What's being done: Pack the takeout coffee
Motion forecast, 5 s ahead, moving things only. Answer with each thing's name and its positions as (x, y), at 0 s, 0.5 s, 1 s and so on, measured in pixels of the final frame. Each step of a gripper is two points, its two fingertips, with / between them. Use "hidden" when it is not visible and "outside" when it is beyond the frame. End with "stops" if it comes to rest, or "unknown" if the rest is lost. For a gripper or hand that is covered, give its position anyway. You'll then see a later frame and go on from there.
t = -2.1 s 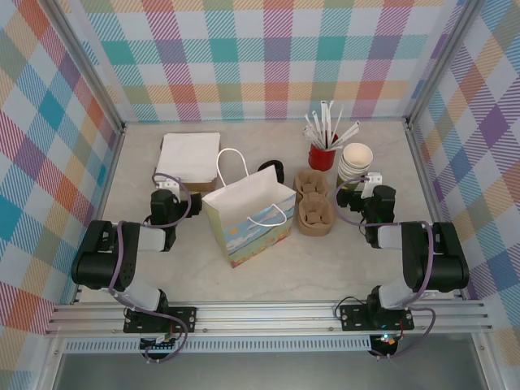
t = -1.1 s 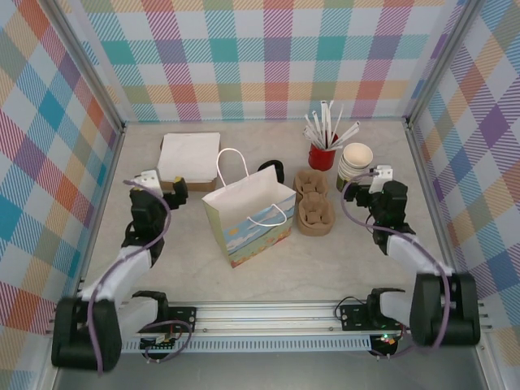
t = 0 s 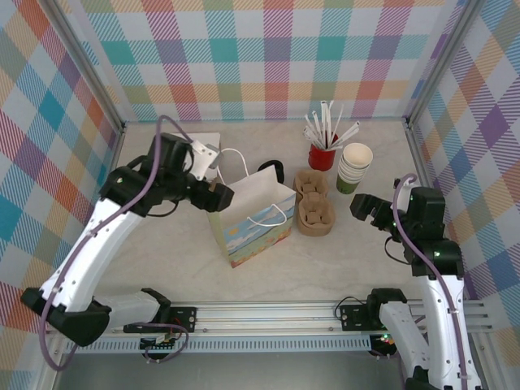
printed paper gift bag: (249, 215) (250, 214) (252, 211) (213, 158) (155, 126) (125, 113) (126, 124) (133, 135) (124, 136) stops
robot's left gripper: (206, 180)/(230, 194) (214, 185)/(225, 194) (221, 191)/(221, 191) (181, 158)/(181, 158) (131, 123)/(131, 123) (104, 108)/(104, 108) (105, 115)/(105, 115) (101, 128)/(112, 126) (76, 140)/(101, 127) (87, 148)/(110, 129) (182, 195)/(200, 184)

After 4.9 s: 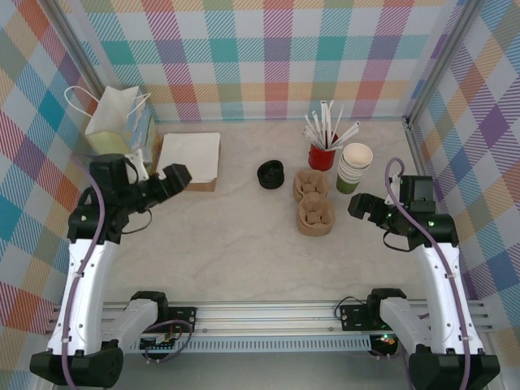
green paper cup: (355, 161) (355, 161) (355, 161) (355, 161) (350, 160) (342, 158) (334, 156) (292, 203) (273, 218) (272, 222) (272, 223)
robot's left gripper: (170, 185)/(190, 173) (221, 215)/(241, 206) (229, 218)/(251, 210) (228, 216)/(250, 209) (227, 216)/(249, 209) (222, 214)/(245, 206) (215, 208)/(239, 201) (206, 207)/(231, 200) (203, 208)/(227, 201) (203, 208)/(228, 201) (212, 204)/(237, 199)
robot's right gripper: (354, 205)/(381, 215) (368, 165)/(387, 179) (369, 150)/(381, 161) (367, 154)/(372, 158) (369, 157)/(370, 158) (379, 147)/(380, 148) (367, 142)/(369, 142) (304, 204)/(306, 204) (285, 210)/(286, 210) (282, 214)/(290, 214) (293, 201)/(317, 200)

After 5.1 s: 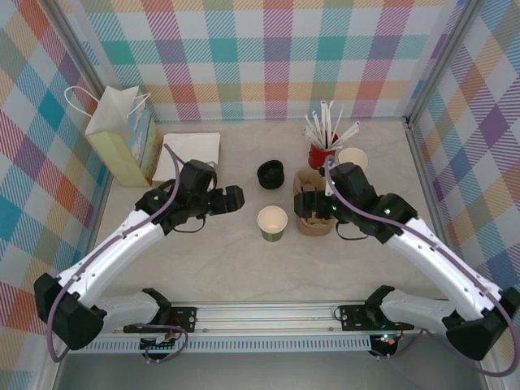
black plastic cup lid: (271, 172) (271, 172) (271, 172) (271, 172) (271, 172) (271, 172) (270, 172) (267, 159) (259, 151) (249, 166) (251, 175)
robot's left gripper: (215, 202)/(240, 198) (237, 184)/(261, 184) (264, 170)/(285, 173) (272, 168)/(292, 172) (276, 173)/(287, 175) (276, 173)/(284, 174) (279, 173)/(282, 174) (277, 168)/(279, 168) (272, 141)/(273, 141) (255, 174)/(256, 175) (260, 188)/(260, 188)
robot's right gripper: (298, 202)/(324, 199) (315, 231)/(345, 230) (323, 235)/(352, 237) (327, 237)/(356, 240) (327, 239)/(357, 243) (327, 239)/(357, 243) (327, 239)/(357, 243) (327, 237)/(356, 241) (312, 227)/(339, 223) (299, 200)/(314, 201) (290, 182)/(293, 196)

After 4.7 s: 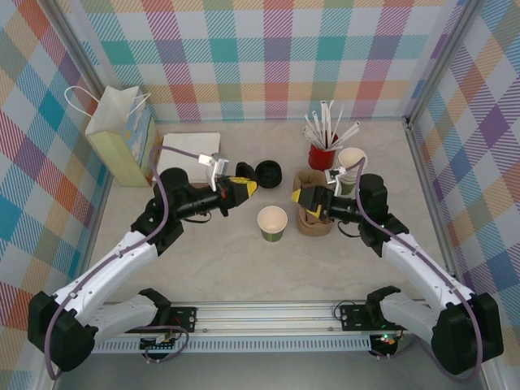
black plastic cup lid: (246, 175) (253, 174) (257, 174) (257, 171) stops
robot's left gripper: (255, 184)/(255, 184) (262, 189)/(262, 190) (266, 190)/(266, 191) (266, 180)/(266, 180) (264, 182)/(264, 182) stops
robot's right gripper: (293, 196)/(301, 204) (285, 177)/(287, 192) (275, 175)/(279, 186) (275, 184)/(282, 180) (277, 202)/(282, 168) (269, 201)/(271, 162) (262, 197)/(264, 163) (261, 196)/(263, 161) (262, 198)/(263, 163) (260, 196)/(261, 161) (259, 192)/(259, 162)

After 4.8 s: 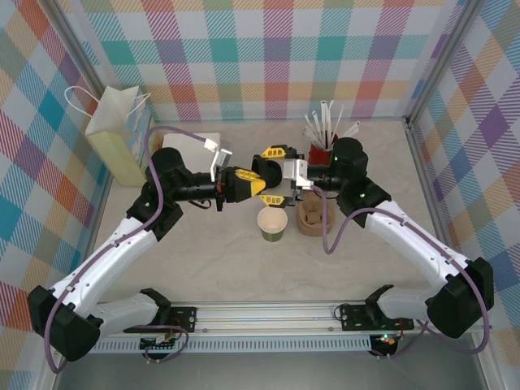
black plastic cup lid: (260, 171) (262, 173) (266, 177) (270, 186) (271, 192) (272, 193) (271, 191) (271, 189) (272, 189) (271, 187) (271, 185)
robot's left gripper: (264, 183)/(264, 183) (265, 184)/(265, 184) (266, 180)/(268, 192) (258, 176)/(269, 184) (268, 186)/(279, 191) (277, 191)/(279, 192) (275, 188)/(276, 188) (273, 187)/(274, 187) (274, 186)/(274, 186) (274, 183)/(274, 184) (274, 182)/(274, 182)
robot's right gripper: (259, 195)/(260, 160) (259, 192)/(260, 163) (262, 194)/(264, 167) (271, 204)/(276, 180) (272, 209)/(278, 186) (272, 207)/(279, 185) (286, 218)/(295, 188) (276, 208)/(286, 174) (271, 205)/(279, 173) (269, 203)/(277, 172) (268, 199)/(276, 169)

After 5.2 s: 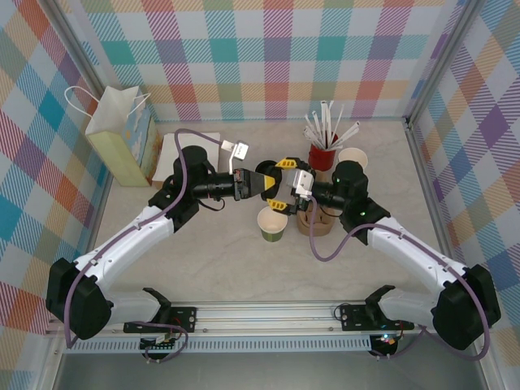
black plastic cup lid: (271, 184) (276, 189) (279, 196) (278, 205) (272, 212) (273, 215) stops
robot's left gripper: (273, 182)/(274, 182) (272, 181)/(275, 183) (238, 183)/(252, 187) (203, 213)/(225, 215) (190, 213)/(215, 214) (190, 214)/(214, 214) (189, 214)/(214, 214) (192, 216)/(216, 215) (228, 218)/(245, 213) (253, 225)/(270, 218) (258, 223)/(271, 219)
robot's right gripper: (267, 199)/(275, 168) (269, 201)/(276, 173) (282, 205)/(292, 181) (272, 212)/(287, 195) (267, 219)/(283, 202) (265, 222)/(281, 204) (264, 224)/(280, 207) (263, 223)/(280, 205) (282, 210)/(305, 200) (278, 210)/(297, 206) (278, 211)/(295, 208)

